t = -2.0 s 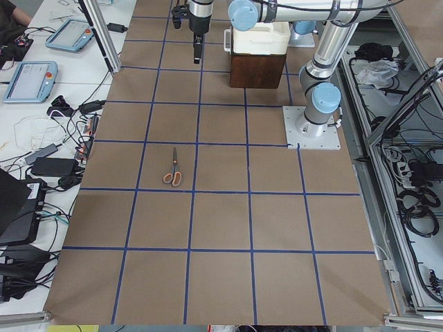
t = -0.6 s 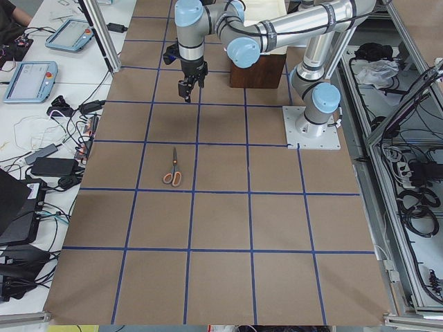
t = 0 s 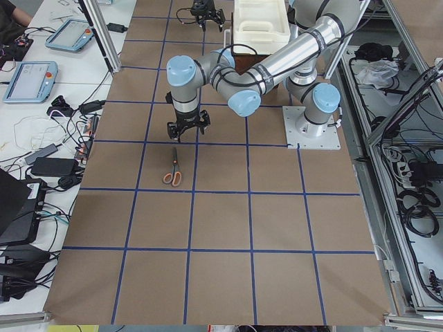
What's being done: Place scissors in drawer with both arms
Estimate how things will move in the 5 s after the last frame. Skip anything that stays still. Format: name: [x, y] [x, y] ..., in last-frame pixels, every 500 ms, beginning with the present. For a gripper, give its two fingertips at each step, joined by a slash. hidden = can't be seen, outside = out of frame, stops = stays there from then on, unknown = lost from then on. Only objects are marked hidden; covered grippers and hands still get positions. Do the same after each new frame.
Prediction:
orange-handled scissors: [173, 170] [173, 170] [173, 170] [173, 170] [173, 170] [173, 170] [173, 170] [172, 171] [170, 167] [172, 153] [176, 133]
wooden drawer with white handle: [244, 45] [244, 45] [244, 45] [244, 45] [242, 45] [239, 45] [235, 45] [228, 45] [222, 45] [218, 45] [217, 45]
left gripper: [178, 142]/[203, 133] [174, 151]/[198, 144] [169, 161]/[193, 155] [165, 170]/[188, 166] [164, 171]/[185, 167] [163, 170]/[182, 168] [164, 170]/[179, 169] [170, 171]/[174, 171] [168, 166]/[173, 166] [170, 151]/[175, 151] [173, 131]/[179, 131]
right gripper: [204, 30]/[221, 31] [206, 34]/[223, 33] [208, 37]/[225, 35] [210, 41]/[227, 37] [206, 42]/[224, 38] [203, 42]/[221, 39] [198, 42]/[217, 40] [191, 41]/[210, 39] [185, 40]/[204, 39] [181, 39]/[200, 38] [179, 37]/[197, 37]

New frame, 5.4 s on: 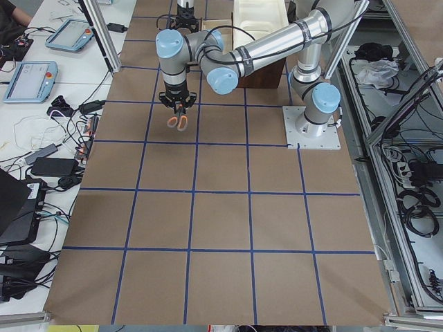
orange-handled scissors: [179, 115] [181, 109] [182, 106] [182, 106] [183, 98] [187, 83] [196, 57] [203, 47] [209, 40] [213, 39] [215, 40]
left gripper: [176, 113]/[182, 113] [178, 107]/[184, 107] [179, 105]/[185, 105] [179, 105]/[186, 105] [180, 97]/[187, 97] [183, 82]/[190, 82] [193, 56]/[199, 55] [199, 46]/[205, 46] [205, 39]/[212, 39] [209, 38]/[215, 38] [211, 39]/[217, 39]
right gripper: [176, 36]/[195, 36] [179, 37]/[197, 37] [178, 31]/[196, 31] [174, 20]/[193, 21] outside outside outside outside outside outside outside

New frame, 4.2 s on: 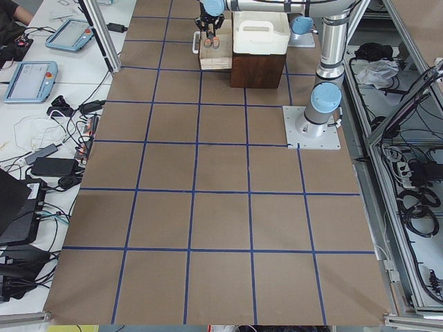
orange-handled scissors: [211, 37] [213, 39] [215, 41] [216, 44] [216, 47] stops
left gripper: [208, 37]/[214, 37] [210, 38]/[216, 38] [212, 40]/[218, 40] [210, 40]/[221, 39] [208, 39]/[224, 38] [202, 40]/[222, 38] [188, 47]/[207, 40] [186, 54]/[201, 44] [191, 62]/[201, 48] [199, 66]/[203, 51] [206, 67]/[205, 52]

